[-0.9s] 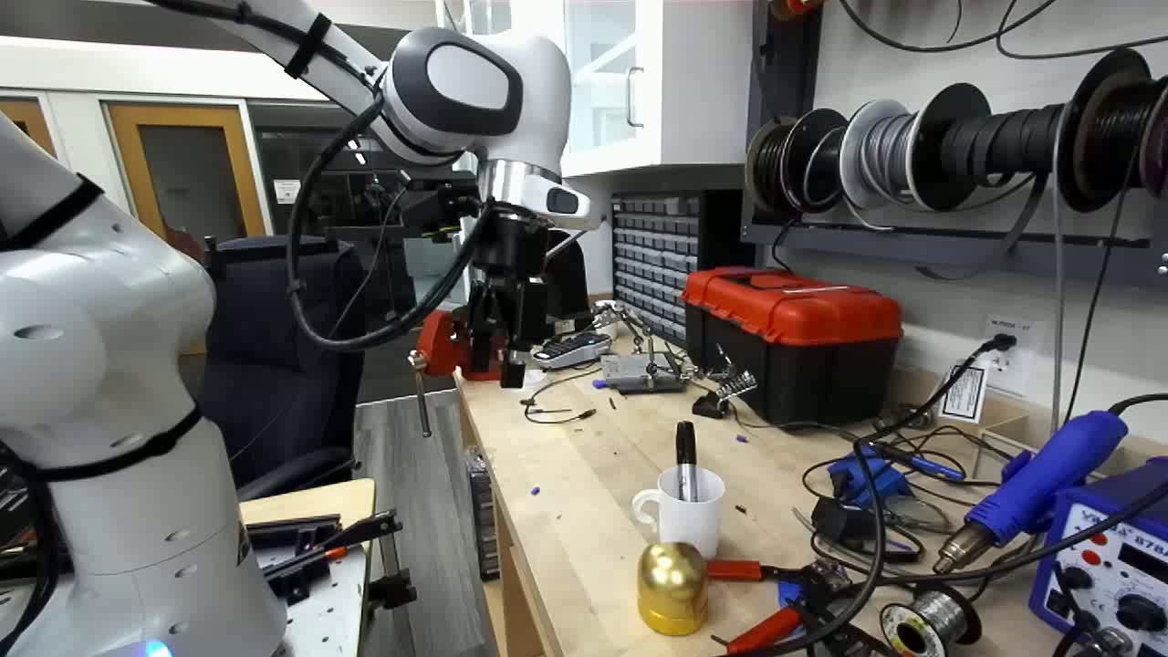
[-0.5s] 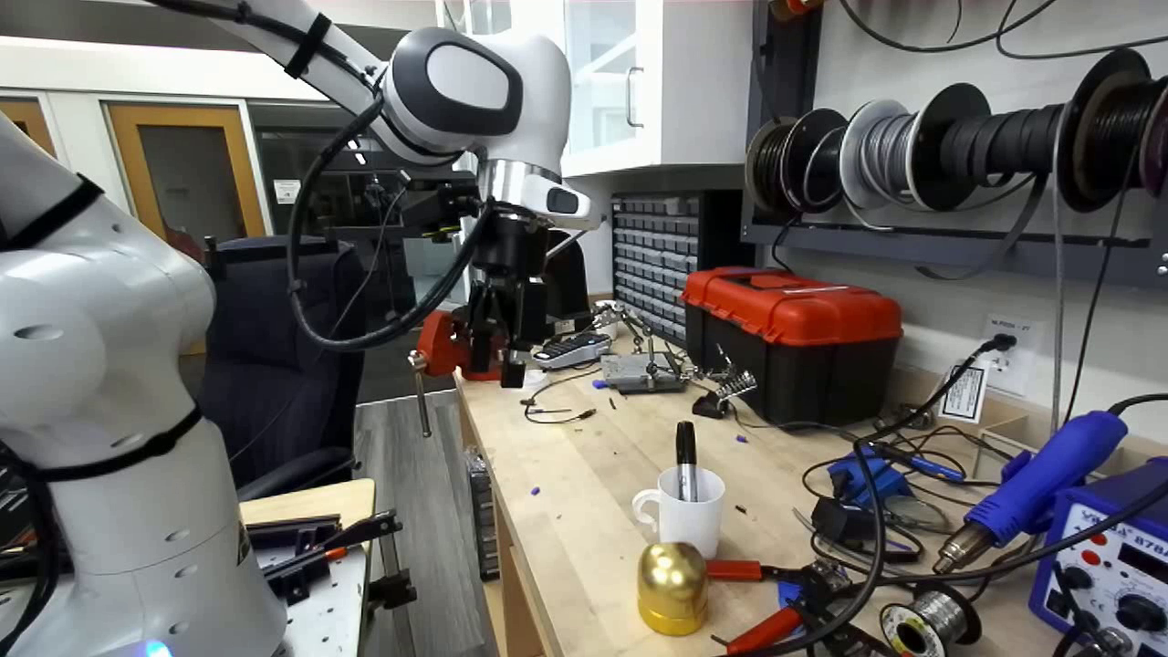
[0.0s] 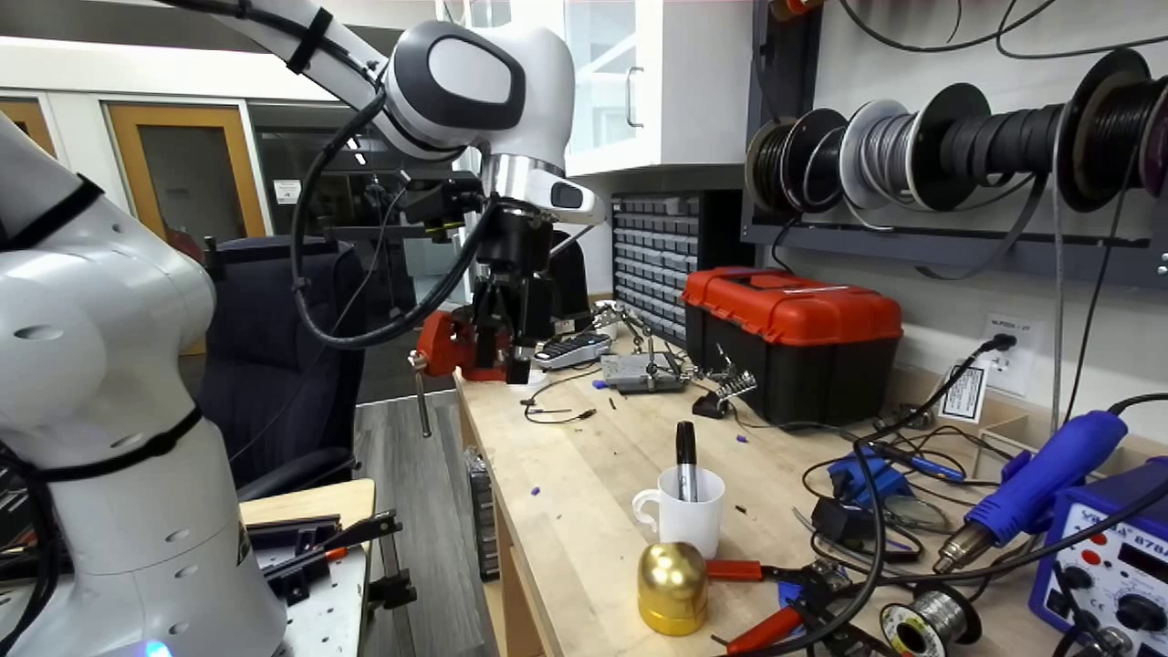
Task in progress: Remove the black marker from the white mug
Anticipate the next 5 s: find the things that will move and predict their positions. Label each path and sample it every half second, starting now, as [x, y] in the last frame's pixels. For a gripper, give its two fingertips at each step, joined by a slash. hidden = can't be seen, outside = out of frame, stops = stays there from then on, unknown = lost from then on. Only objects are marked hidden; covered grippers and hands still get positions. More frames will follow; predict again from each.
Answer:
gripper: [517, 382]/[486, 368] [569, 343]/[530, 332] [613, 352]/[568, 339] [626, 384]/[582, 366] [641, 396]/[596, 375] [659, 398]/[613, 379] [692, 420]/[643, 401] [705, 443]/[654, 422] [706, 451]/[656, 429] [710, 452]/[660, 430] [715, 459]/[670, 439]

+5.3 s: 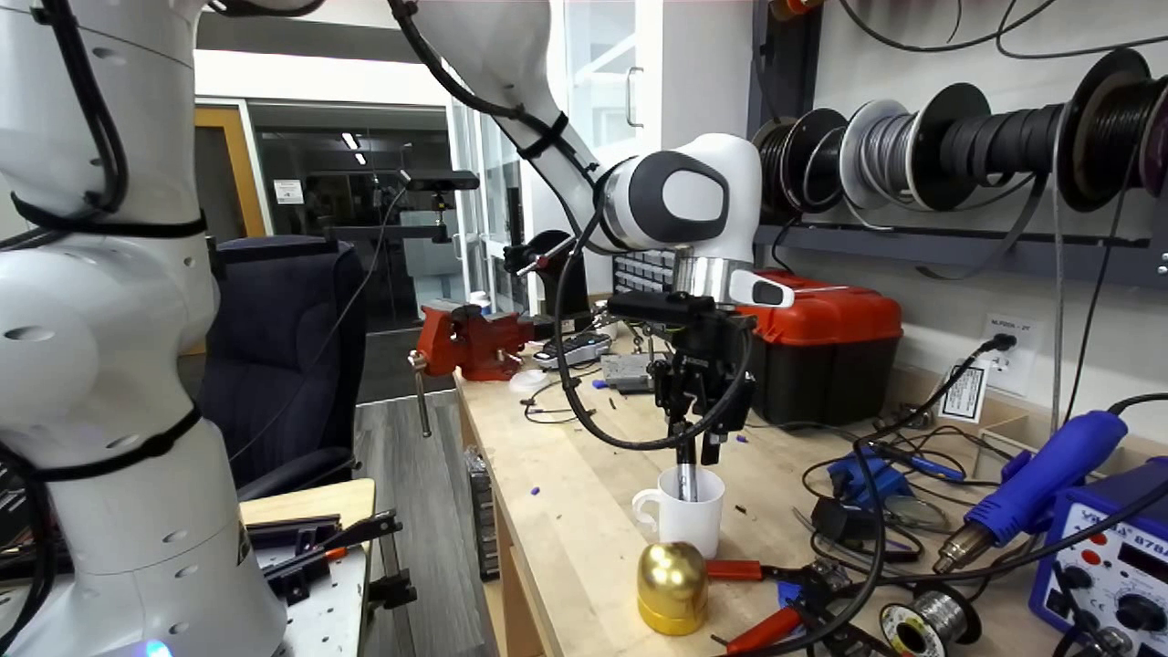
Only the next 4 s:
black marker: [688, 482] [683, 479] [684, 465] [688, 419] [668, 364] [634, 359] [642, 398] [648, 439] [652, 464]
gripper: [708, 464]/[677, 449] [698, 463]/[688, 458] [697, 455]/[688, 451] [706, 399]/[697, 397] [678, 338]/[669, 337] [643, 337]/[634, 336] [658, 383]/[648, 381] [663, 413]/[653, 410] [686, 422]/[648, 411]

